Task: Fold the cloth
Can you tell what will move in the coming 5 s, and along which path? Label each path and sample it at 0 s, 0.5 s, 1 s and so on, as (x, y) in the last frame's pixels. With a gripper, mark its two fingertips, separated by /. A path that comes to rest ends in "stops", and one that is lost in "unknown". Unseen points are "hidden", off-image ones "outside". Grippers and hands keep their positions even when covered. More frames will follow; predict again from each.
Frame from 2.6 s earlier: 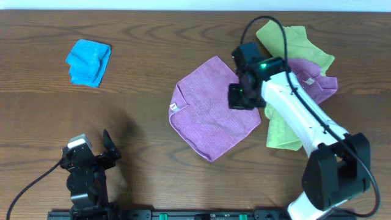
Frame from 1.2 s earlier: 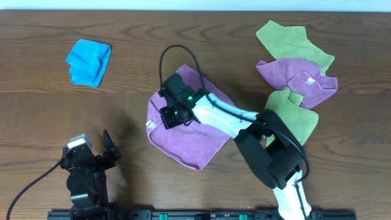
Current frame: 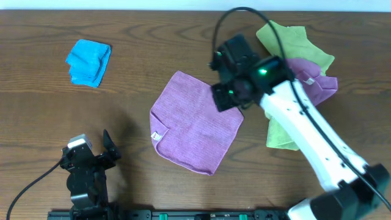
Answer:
robot's left gripper: (83, 145)/(111, 133) (85, 143)/(114, 133) (117, 135)/(143, 137) (133, 131)/(155, 140) (133, 122)/(154, 128) (158, 112)/(183, 123) (163, 131)/(180, 140) (163, 132)/(175, 138) (163, 132)/(168, 134) (165, 136)/(166, 136) (155, 148)/(156, 148)
robot's right gripper: (221, 100)/(221, 100) (224, 140)/(234, 139) (208, 148)/(232, 144) (207, 144)/(227, 140) (235, 121)/(251, 125) (247, 117)/(262, 124) (252, 120)/(266, 128) (252, 122)/(266, 129) (252, 123)/(266, 130) (252, 123)/(265, 130) (235, 125)/(250, 128)

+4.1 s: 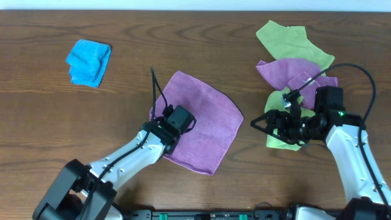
purple cloth: (195, 123) (194, 125) (193, 127) (192, 128) (189, 126) (187, 125) stops
robot's left gripper: (163, 132)/(168, 134) (163, 139)/(163, 139) (156, 148)/(156, 148) (159, 150)/(160, 150) (161, 152)/(162, 152) (167, 157)/(167, 157) (169, 159)/(169, 159) (170, 157)/(171, 157) (169, 154)/(170, 154) (168, 150)/(168, 150) (168, 150)/(169, 150)
robot's right gripper: (252, 123)/(266, 130) (252, 123)/(264, 129) (232, 124)/(246, 129) (225, 122)/(238, 130) (214, 99)/(225, 107) (213, 80)/(223, 86) (220, 67)/(227, 70) (221, 89)/(230, 95) (239, 115)/(257, 116) (224, 151)/(238, 150) (220, 150)/(234, 141)

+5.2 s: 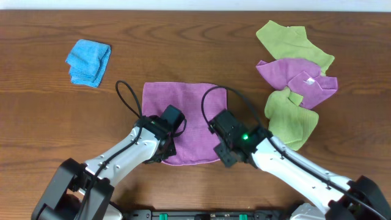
robot's left gripper: (168, 150)/(169, 150) (168, 151)/(168, 151) (168, 151)/(168, 151) (168, 151)/(168, 151) (167, 151)/(168, 151) (167, 151)/(168, 151) (167, 151)/(168, 151) (167, 151)/(168, 151) (167, 151)/(168, 151) (167, 151)/(168, 151) (169, 130)/(169, 130)
robot's right gripper: (223, 155)/(236, 145) (214, 158)/(229, 149) (216, 163)/(229, 155) (223, 160)/(223, 160) (222, 166)/(232, 159) (220, 165)/(229, 156) (219, 163)/(226, 155) (220, 165)/(227, 158) (220, 166)/(228, 158) (224, 161)/(224, 161) (215, 137)/(215, 137)

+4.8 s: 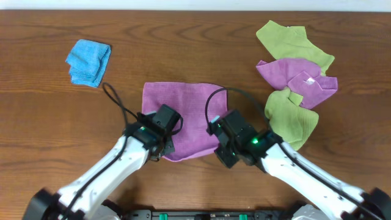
purple cloth: (185, 120) (185, 110) (185, 105) (185, 97) (185, 97) stops
robot's left gripper: (167, 142)/(168, 142) (153, 116)/(153, 116) (152, 95)/(152, 94) (153, 72)/(153, 72) (153, 87)/(154, 87) (153, 91)/(154, 91) (153, 101)/(153, 101) (149, 109)/(154, 107) (154, 108)/(158, 106) (150, 96)/(159, 92) (156, 95)/(157, 95)
robot's right gripper: (221, 149)/(221, 149) (216, 118)/(216, 118) (216, 98)/(216, 98) (221, 80)/(221, 80) (223, 92)/(223, 92) (225, 99)/(225, 99) (228, 110)/(228, 110) (230, 114)/(234, 114) (232, 108)/(232, 108) (228, 103)/(228, 103) (220, 102)/(220, 102)

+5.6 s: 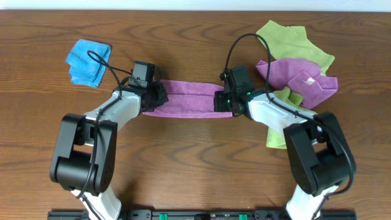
purple cloth: (188, 100) (188, 114) (188, 116) (188, 116) (188, 116) (193, 117) (219, 116) (218, 114) (215, 114) stops
robot's left gripper: (163, 96)/(163, 96) (164, 112)/(164, 112) (164, 112)/(164, 112) (163, 112)/(164, 112) (163, 112)/(164, 112) (163, 113)/(164, 113) (135, 94)/(136, 94) (123, 110)/(124, 110) (123, 112)/(123, 111) (123, 111)/(124, 110) (133, 114)/(150, 106)
robot's right gripper: (219, 102)/(219, 102) (217, 115)/(217, 115) (215, 113)/(233, 112) (234, 115)/(252, 117) (223, 119)/(237, 122) (221, 126)/(221, 126) (267, 113)/(267, 113) (221, 117)/(221, 117) (208, 120)/(213, 118) (191, 126)/(192, 125) (213, 95)/(213, 95)

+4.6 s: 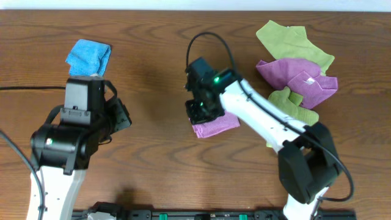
purple cloth: (213, 114) (213, 114) (213, 114) (213, 114) (211, 114) (207, 114) (182, 91) (121, 50) (79, 39) (84, 46) (89, 53)
robot's left gripper: (124, 110)/(126, 109) (137, 115)/(158, 105) (174, 114)/(194, 109) (184, 119)/(202, 110) (192, 122)/(209, 112) (200, 122)/(200, 121) (177, 98)/(177, 97) (99, 53)/(99, 53) (78, 52)/(78, 52) (84, 59)/(83, 59) (85, 72)/(84, 64)
robot's right gripper: (195, 120)/(195, 120) (217, 97)/(217, 97) (239, 109)/(239, 109) (242, 109)/(242, 109) (228, 111)/(228, 111) (225, 115)/(225, 115) (237, 114)/(237, 114) (242, 112)/(242, 112) (237, 122)/(237, 122) (233, 125)/(233, 125) (232, 125)/(232, 125)

